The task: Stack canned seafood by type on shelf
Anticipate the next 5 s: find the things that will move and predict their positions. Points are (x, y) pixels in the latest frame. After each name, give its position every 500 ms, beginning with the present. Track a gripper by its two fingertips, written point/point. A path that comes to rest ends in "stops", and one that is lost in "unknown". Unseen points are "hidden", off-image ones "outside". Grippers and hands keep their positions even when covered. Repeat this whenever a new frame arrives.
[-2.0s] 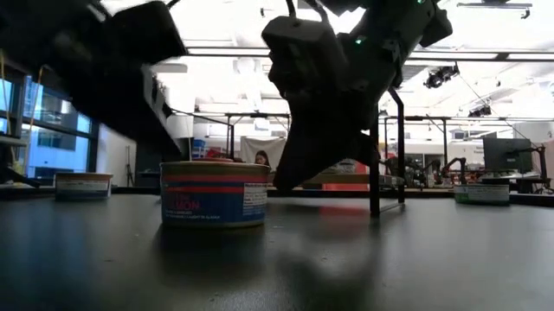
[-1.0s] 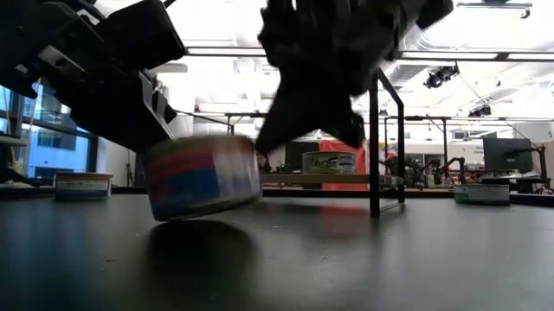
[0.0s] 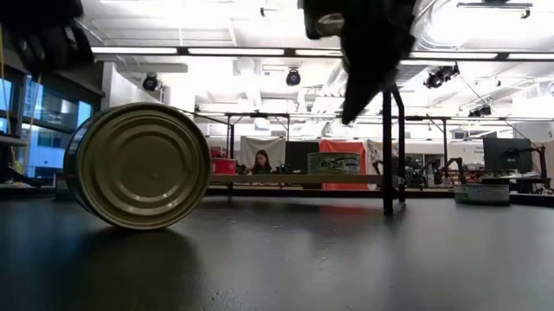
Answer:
blue and pink salmon can: (138, 166) (150, 167) (183, 169) (227, 170) (246, 171) (255, 172) (241, 171) (230, 172) (237, 157) (262, 123) (264, 129)
left gripper: (36, 74)/(85, 66) outside (148, 38)/(156, 34) (228, 88)/(245, 71) (250, 89)/(274, 67) (261, 96)/(289, 67) (242, 134)/(264, 123) (222, 151)/(236, 155) (230, 143)/(238, 148) (255, 117)/(260, 123) (260, 122)/(262, 129)
right gripper: (345, 124)/(390, 88) (376, 92)/(388, 85) (452, 9)/(459, 5) (486, 34)/(491, 32) (492, 45)/(499, 44) (492, 44)/(499, 44) (490, 41)/(497, 41) (486, 38)/(494, 39) (483, 37)/(491, 38) outside outside

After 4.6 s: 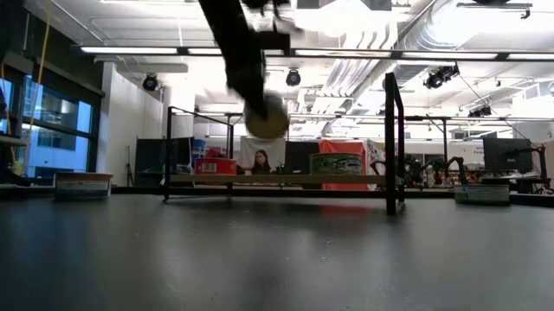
blue and pink salmon can: (267, 117) (263, 132) (260, 147) (256, 162) stops
blue and pink salmon can: (83, 187) (83, 187) (83, 187) (83, 187) (83, 187) (83, 187) (83, 187) (89, 187) (117, 189) (145, 191) (169, 192)
left gripper: (260, 112)/(264, 118) (260, 124)/(262, 132) (260, 136)/(259, 145) (260, 149)/(257, 159) (235, 109)/(233, 117) (124, 130)/(125, 136) (102, 153)/(100, 155) (98, 175)/(95, 176) (123, 174)/(120, 175) (149, 172)/(146, 175) (148, 134)/(145, 137)
right gripper: outside outside outside outside outside outside (450, 13)/(456, 10) (448, 14)/(454, 12) (446, 14)/(452, 12) (444, 14)/(450, 12) (361, 64)/(408, 68)

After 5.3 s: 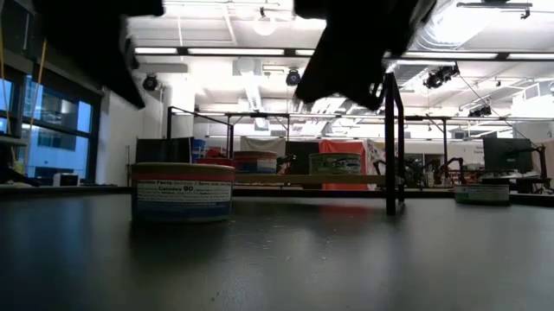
blue and pink salmon can: (183, 193) (183, 193) (177, 193) (173, 185) (168, 177) (144, 169) (153, 170) (166, 172) (178, 173) (185, 175) (190, 175)
left gripper: (144, 105)/(140, 109) (145, 144)/(141, 150) (144, 162)/(138, 168) (145, 158)/(137, 166) (145, 154)/(135, 164) (111, 164)/(88, 206) (159, 40)/(156, 73) (200, 67)/(203, 23) (183, 117)/(220, 98) (169, 151)/(222, 159) (192, 111)/(223, 112)
right gripper: (299, 101)/(376, 110) (261, 210)/(356, 186) (228, 190)/(338, 185) (222, 175)/(333, 178) (217, 161)/(329, 171) (201, 100)/(309, 136) (291, 41)/(364, 65) (383, 68)/(440, 59) (395, 70)/(446, 59) stops

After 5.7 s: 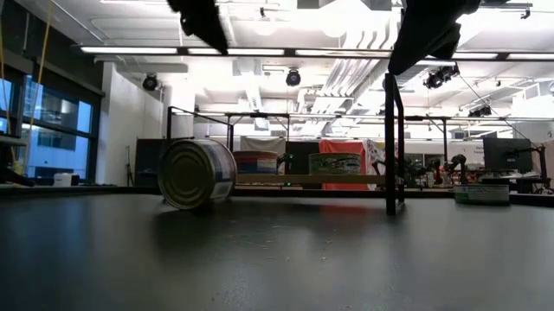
blue and pink salmon can: (197, 175) (199, 175) (205, 175) (216, 153) (244, 78) (259, 127) (255, 132) (256, 132) (255, 132) stops
left gripper: (225, 55)/(226, 47) (184, 117)/(214, 118) (186, 145)/(216, 144) (202, 139)/(222, 134) (232, 68)/(240, 61) (250, 128)/(257, 113) (245, 136)/(253, 119) (248, 134)/(255, 119) (246, 136)/(253, 120) (245, 138)/(251, 123) (244, 141)/(249, 124)
right gripper: (392, 74)/(448, 59) (405, 68)/(469, 57) (409, 68)/(475, 56) (420, 65)/(484, 52) (457, 47)/(520, 38) (448, 54)/(516, 40) (444, 54)/(516, 40) stops

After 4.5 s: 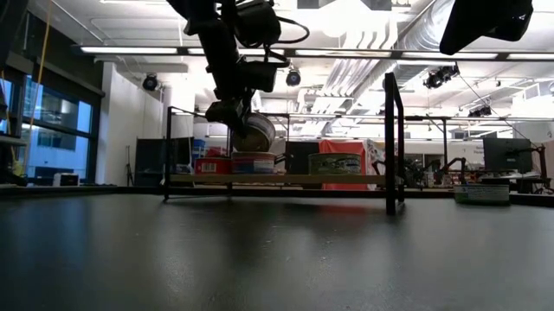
left gripper: (245, 138)/(251, 123) (244, 141)/(249, 124) (242, 144)/(247, 126) (233, 140)/(241, 125) (226, 122)/(234, 109) (225, 56)/(223, 46) (201, 41)/(202, 33) (177, 25)/(182, 21) stops
right gripper: (444, 54)/(516, 40) (441, 54)/(513, 40) (439, 53)/(512, 40) (445, 41)/(510, 35) (460, 38)/(508, 37) (500, 72)/(506, 70) (501, 113)/(505, 111) (501, 154)/(505, 151) (484, 164)/(488, 162) (477, 173)/(481, 172) (479, 182)/(483, 181)

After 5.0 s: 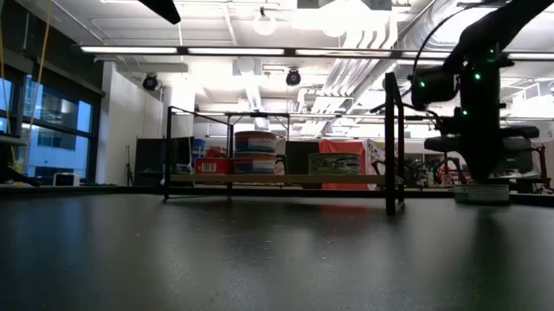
green tuna can: (482, 194) (497, 195) (507, 197) (507, 197) (506, 197) (528, 202) (457, 203) (313, 200) (227, 199) stops
left gripper: (175, 24)/(180, 20) (176, 25)/(181, 21) (179, 27)/(184, 22) (183, 26)/(188, 22) (185, 24)/(190, 19) (189, 21)/(194, 16) (183, 47)/(195, 45) (169, 94)/(192, 96) (163, 143)/(186, 144) (168, 195)/(176, 186) (85, 183)/(182, 194)
right gripper: (479, 182)/(483, 181) (492, 187)/(496, 186) (502, 188)/(506, 186) (498, 188)/(502, 187) (489, 188)/(494, 187) (516, 189)/(521, 187) (465, 174)/(487, 167) (349, 150)/(398, 132) (282, 155)/(359, 131) (291, 207)/(396, 183) (285, 206)/(375, 175)

